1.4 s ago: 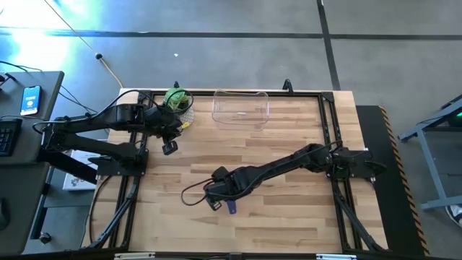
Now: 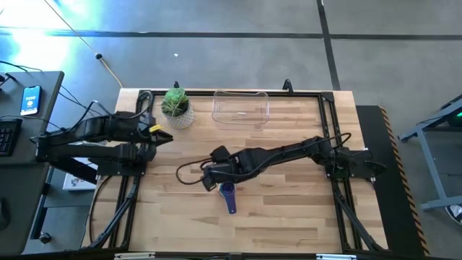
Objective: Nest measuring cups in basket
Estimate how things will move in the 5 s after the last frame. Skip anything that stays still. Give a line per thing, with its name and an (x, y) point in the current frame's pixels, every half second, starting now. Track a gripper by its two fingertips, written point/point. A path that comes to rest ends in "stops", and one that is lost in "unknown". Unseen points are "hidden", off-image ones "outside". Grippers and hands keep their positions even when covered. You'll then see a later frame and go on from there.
robot's left gripper: (173, 137)/(173, 139) (172, 136)/(172, 138) (180, 136)/(180, 138) stops
robot's right gripper: (216, 171)/(219, 169) (216, 166)/(218, 164) (216, 168)/(218, 166) (215, 169)/(218, 168) (216, 162)/(218, 160) (218, 153)/(220, 151) (226, 143)/(227, 140) (242, 152)/(245, 150) (237, 170)/(240, 168) (230, 187)/(236, 183) (224, 199)/(237, 193)

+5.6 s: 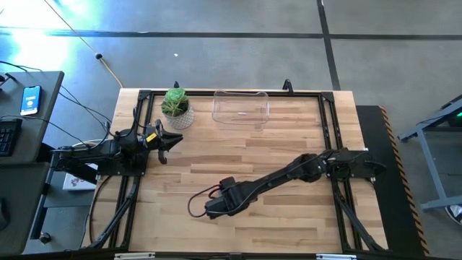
robot's right gripper: (224, 204)/(238, 199) (224, 202)/(236, 198) (226, 200)/(233, 198) (226, 193)/(232, 191) (224, 181)/(230, 179) (223, 169)/(228, 167) (221, 160)/(226, 157) (220, 152)/(225, 149) (217, 154)/(221, 151) stops

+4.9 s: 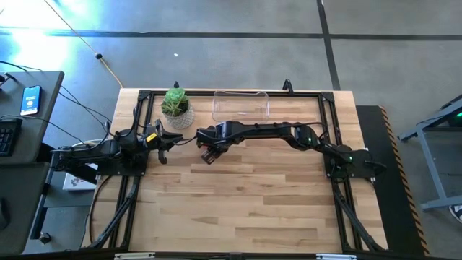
stack of colorful measuring cups: (219, 133) (220, 130) (224, 118) (229, 105) (232, 104) (236, 107) (238, 109) stops
robot's right gripper: (216, 151)/(220, 148) (216, 148)/(220, 144) (220, 136)/(224, 132) (234, 114)/(237, 110) (240, 114)/(243, 110) (243, 120)/(245, 116) (246, 122)/(249, 118) (244, 122)/(249, 116) (241, 114)/(247, 106) (249, 116)/(255, 108) (277, 125)/(282, 118)

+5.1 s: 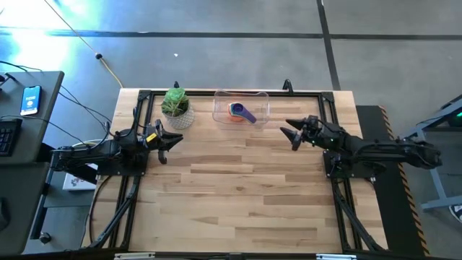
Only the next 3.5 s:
robot's right gripper: (279, 127)/(284, 120) (284, 130)/(289, 123) (286, 132)/(291, 126) stops

